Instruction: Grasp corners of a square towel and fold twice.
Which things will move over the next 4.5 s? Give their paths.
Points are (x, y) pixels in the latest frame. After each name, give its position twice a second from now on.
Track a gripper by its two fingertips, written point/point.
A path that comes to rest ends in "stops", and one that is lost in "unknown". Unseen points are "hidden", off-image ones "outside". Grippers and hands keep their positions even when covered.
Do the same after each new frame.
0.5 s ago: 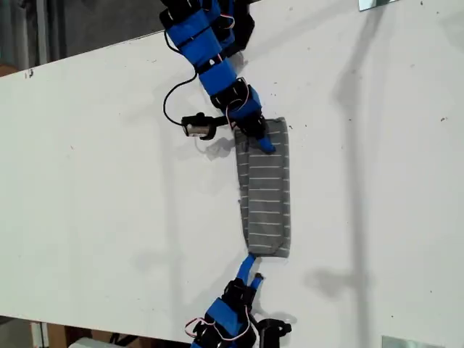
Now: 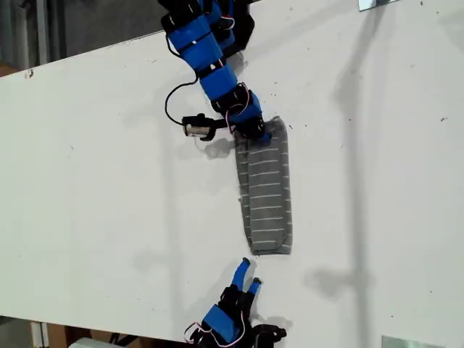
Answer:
gray striped towel: (265, 185) (255, 166) (245, 146) (240, 132) (237, 141) (239, 154) (246, 161) stops
robot's left gripper: (259, 279)/(255, 263) (258, 278)/(254, 263) (258, 277)/(254, 262) (258, 277)/(254, 263) (258, 277)/(255, 263) (258, 277)/(254, 263) (258, 278)/(255, 263) (258, 278)/(255, 263) (250, 274)/(249, 260) (248, 272)/(252, 263)
robot's right gripper: (263, 134)/(263, 133) (247, 122)/(247, 121) (229, 97)/(229, 96) (223, 85)/(223, 84) (212, 116)/(212, 115) (225, 147)/(225, 146) (233, 171)/(231, 162) (209, 122)/(211, 115) (228, 101)/(230, 95) (240, 91)/(243, 81)

